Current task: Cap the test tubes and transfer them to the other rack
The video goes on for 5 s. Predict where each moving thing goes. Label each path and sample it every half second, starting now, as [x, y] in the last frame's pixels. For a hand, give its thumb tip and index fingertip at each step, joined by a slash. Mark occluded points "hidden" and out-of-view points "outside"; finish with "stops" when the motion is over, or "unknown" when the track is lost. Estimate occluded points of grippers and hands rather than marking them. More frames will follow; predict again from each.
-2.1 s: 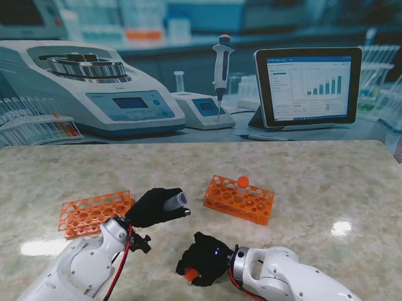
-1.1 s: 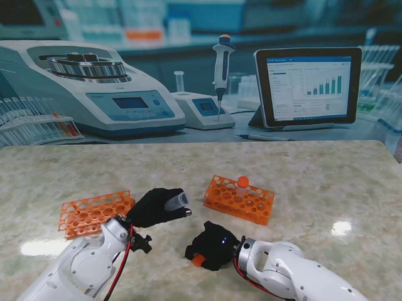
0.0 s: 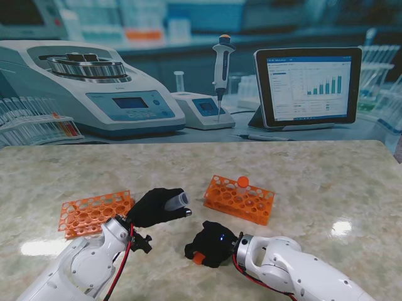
right robot hand: [204, 263]/[189, 256] [204, 262]/[189, 258] [207, 262]/[191, 259] [210, 262]/[194, 261] [211, 262]/[196, 262] [212, 262]/[197, 262] [210, 265]/[196, 262] [210, 264]/[196, 262] [211, 263]/[196, 262] [211, 262]/[197, 262] [212, 260]/[199, 262]

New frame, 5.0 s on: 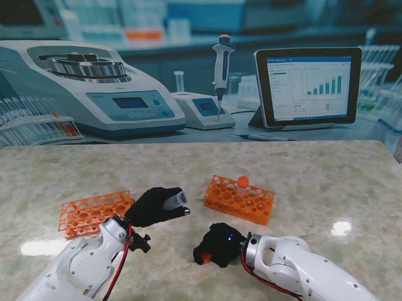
right robot hand: [212, 260]/[199, 262] [212, 258]/[200, 260] [212, 261]/[199, 260] [209, 262]/[196, 257] [207, 260]/[192, 253] [207, 260]/[193, 252] [208, 259]/[194, 251] [208, 258]/[195, 252] [208, 258]/[195, 254] stops

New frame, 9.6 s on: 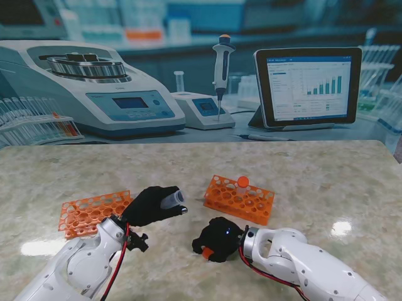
orange screw cap: [208, 252] [206, 252] [203, 251] [202, 251] [204, 251] [205, 251] [205, 249] [205, 246] [206, 242] [206, 238] [210, 233]
right robot hand: [210, 258]/[197, 251] [208, 257]/[196, 253] [205, 256]/[193, 254] [205, 256]/[194, 255] [207, 256]/[196, 255] [208, 256]/[198, 255] [207, 254]/[197, 253] [207, 251]/[197, 250] [207, 247]/[198, 246] [208, 243]/[199, 242] [210, 237]/[200, 235]

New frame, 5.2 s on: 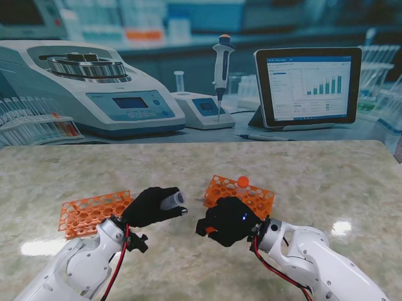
orange screw cap: [210, 231] [212, 224] [212, 218] [211, 211] [208, 207] [202, 206] [196, 206] [193, 205] [191, 205] [189, 207] [188, 208]
clear test tube: [170, 203] [170, 203] [172, 204] [173, 205] [175, 206] stops
left robot hand: [186, 211]/[178, 189] [187, 212]/[178, 190] [188, 213]/[180, 191] [190, 214]/[182, 192] [192, 215]/[184, 193] [193, 216]/[185, 194] [193, 216]/[185, 194] [192, 217]/[185, 194] [191, 217]/[184, 195] stops
right robot hand: [210, 235]/[200, 233] [211, 229]/[202, 226] [211, 223]/[202, 220] [209, 217]/[202, 212] [206, 212]/[200, 208] [200, 212]/[194, 207] [194, 213]/[188, 207] [191, 212]/[185, 207] [190, 212]/[184, 207] [188, 214]/[182, 209] [187, 215]/[181, 209]

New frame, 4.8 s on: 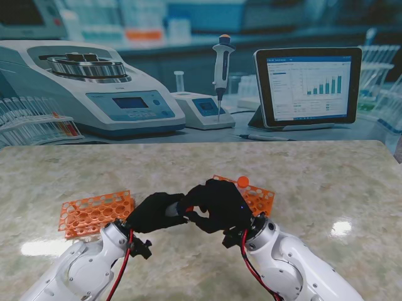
right robot hand: [187, 214]/[181, 209] [186, 216]/[181, 209] [185, 218]/[180, 209] [185, 223]/[178, 208] [186, 223]/[179, 207] [189, 221]/[181, 202] [191, 219]/[185, 194] [192, 218]/[187, 193] [193, 218]/[187, 194] stops

